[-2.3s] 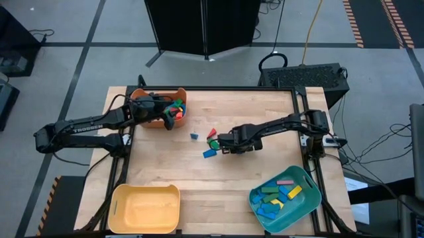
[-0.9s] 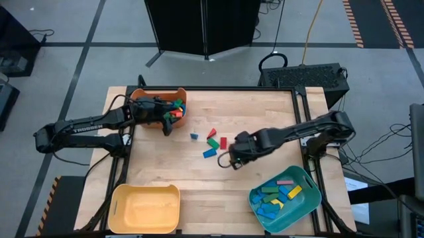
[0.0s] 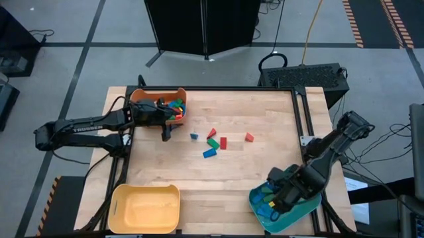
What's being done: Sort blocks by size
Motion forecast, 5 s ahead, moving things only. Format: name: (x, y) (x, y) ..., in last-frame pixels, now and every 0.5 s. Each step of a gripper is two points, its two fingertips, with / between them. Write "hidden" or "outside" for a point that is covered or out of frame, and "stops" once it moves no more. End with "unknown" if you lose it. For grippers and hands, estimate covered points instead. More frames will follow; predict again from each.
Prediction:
robot's left gripper: (182, 114)/(183, 124) (189, 117)/(190, 127) (200, 118)/(202, 127) (220, 119)/(223, 127) (232, 123)/(237, 129) (242, 130)/(247, 136) (244, 129)/(249, 135) (244, 131)/(249, 135) (245, 133)/(248, 136) (244, 134)/(245, 134) (223, 123)/(224, 124)
robot's right gripper: (278, 194)/(281, 190) (283, 197)/(285, 192) (280, 191)/(286, 181) (261, 142)/(270, 135) (261, 123)/(270, 116) (261, 120)/(271, 114) (261, 120)/(271, 113) (261, 118)/(271, 112) stops

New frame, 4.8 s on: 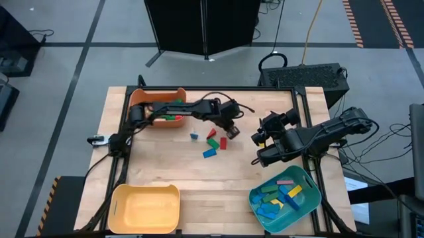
robot's left gripper: (232, 125)/(232, 126) (208, 126)/(208, 126) (182, 147)/(182, 147) (161, 179)/(161, 180) (158, 196)/(158, 197) (158, 197)/(158, 200) (154, 182)/(155, 189) (175, 150)/(176, 157) (192, 138)/(192, 144) (196, 130)/(195, 137) (193, 134)/(193, 140)

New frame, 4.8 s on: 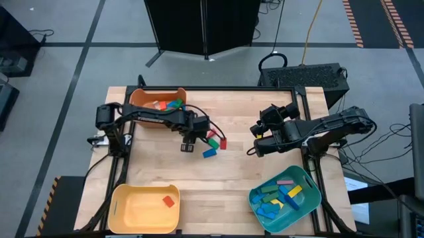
robot's left gripper: (194, 133)/(193, 139) (193, 134)/(193, 137) (189, 134)/(189, 135) (171, 146)/(171, 147) (156, 177)/(156, 178) (155, 197)/(155, 198) (155, 198)/(155, 202) (160, 185)/(159, 195) (184, 149)/(186, 158) (205, 130)/(208, 138) (209, 128)/(212, 136)

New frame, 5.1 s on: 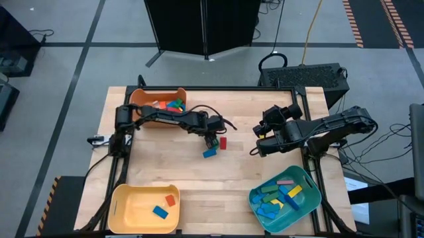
robot's left gripper: (209, 127)/(212, 134) (209, 128)/(212, 134) (208, 129)/(210, 133) (205, 131)/(205, 133) (191, 141)/(192, 143) (173, 157)/(174, 159) (157, 186)/(157, 189) (158, 205)/(158, 208) (161, 198)/(161, 206) (154, 179)/(154, 189) (178, 150)/(177, 159)

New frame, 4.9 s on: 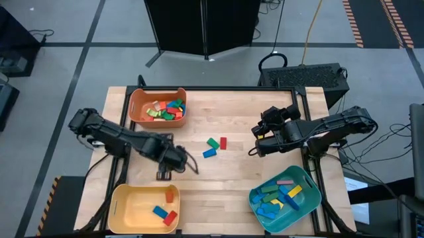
green rectangular block: (213, 143) hidden hidden hidden (213, 143) (213, 143) (212, 142) (207, 142) (201, 143) hidden hidden
robot's left gripper: (171, 155)/(171, 165) (206, 141)/(203, 149) (212, 138)/(210, 146) (215, 135)/(210, 147) (213, 136)/(210, 145) (212, 139)/(210, 146) (210, 138)/(209, 143) (203, 139)/(202, 144) (197, 142)/(197, 148) (185, 151)/(186, 157) (175, 168)/(176, 174)

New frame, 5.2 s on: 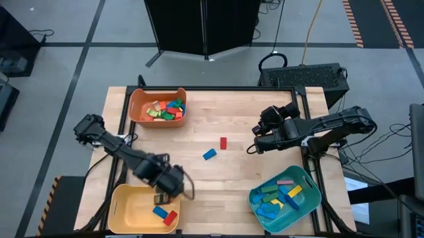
robot's left gripper: (169, 179)/(169, 185) (160, 198)/(159, 204) (160, 195)/(160, 206) (166, 182)/(164, 194) (177, 167)/(176, 179) (199, 155)/(200, 167) (206, 145)/(209, 155) (208, 142)/(212, 151) (212, 148)/(216, 157) (209, 149)/(212, 158) (207, 150)/(209, 155)

